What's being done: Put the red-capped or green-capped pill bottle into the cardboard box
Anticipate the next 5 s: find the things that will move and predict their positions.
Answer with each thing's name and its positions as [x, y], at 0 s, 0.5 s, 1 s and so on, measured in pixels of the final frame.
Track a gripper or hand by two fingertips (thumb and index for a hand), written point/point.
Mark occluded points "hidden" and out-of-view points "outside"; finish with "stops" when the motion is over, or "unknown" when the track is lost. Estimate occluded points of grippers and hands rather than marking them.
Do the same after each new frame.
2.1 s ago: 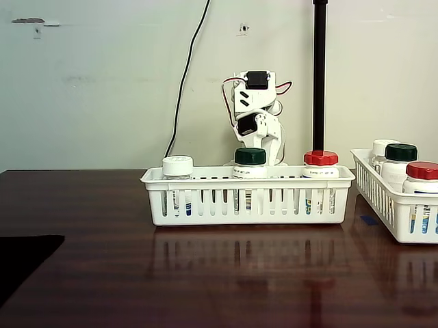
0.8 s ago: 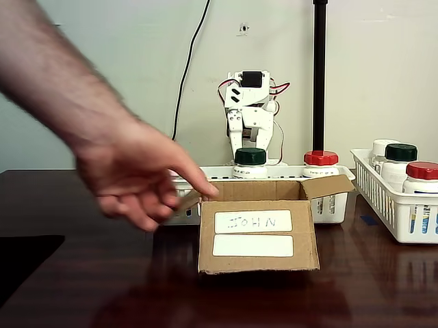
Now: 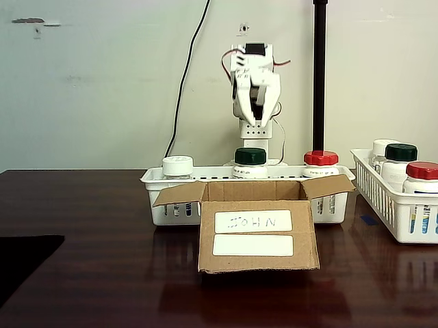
cardboard box labeled JOHN: [256, 224] [256, 224] [256, 224] [256, 224] [256, 224] [256, 224] [256, 224] [251, 225] [244, 225] stops
red-capped pill bottle: [320, 184] [320, 184] [320, 184] [320, 184] [322, 184] [320, 179] [292, 154] [241, 156] [227, 204] [246, 208] [250, 220]
green-capped pill bottle: [399, 178] [399, 178] [399, 178] [399, 178] [399, 178] [399, 178] [399, 169] [393, 130] [367, 90] [318, 89] [281, 123]
white robot gripper: [254, 126]/[263, 126] [253, 56]/[295, 65] [385, 53]/[389, 51] [411, 105]/[418, 104] [396, 140]/[424, 141] [400, 154]/[420, 152] [405, 150]/[417, 147] [404, 110]/[418, 115] [376, 65]/[396, 77] [320, 59]/[350, 74] [276, 96]/[312, 112]
human hand: outside outside outside [297, 163]/[312, 152] [312, 173]/[321, 152] [318, 163]/[324, 144] [286, 133]/[295, 117] [232, 131]/[240, 117] [220, 174]/[222, 163] outside outside

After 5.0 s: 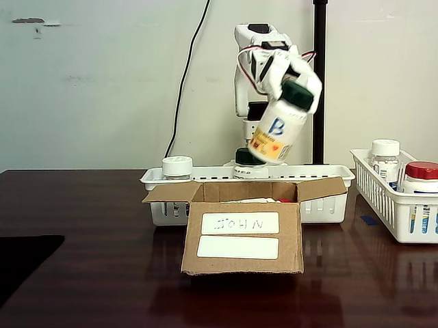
cardboard box labeled JOHN: [244, 225] [244, 225] [246, 226] [164, 220] [36, 209] hidden hidden hidden hidden hidden hidden
green-capped pill bottle: [281, 123] [248, 163] [249, 180] [166, 176] [31, 161] hidden hidden hidden hidden hidden hidden
white robot gripper: [276, 96]/[312, 112] [231, 141]/[273, 149] [213, 112]/[279, 137] [241, 66]/[289, 88] [267, 78]/[286, 86] [263, 124]/[270, 126] [259, 163]/[270, 165] [269, 171]/[279, 171] [274, 172]/[282, 171] stops

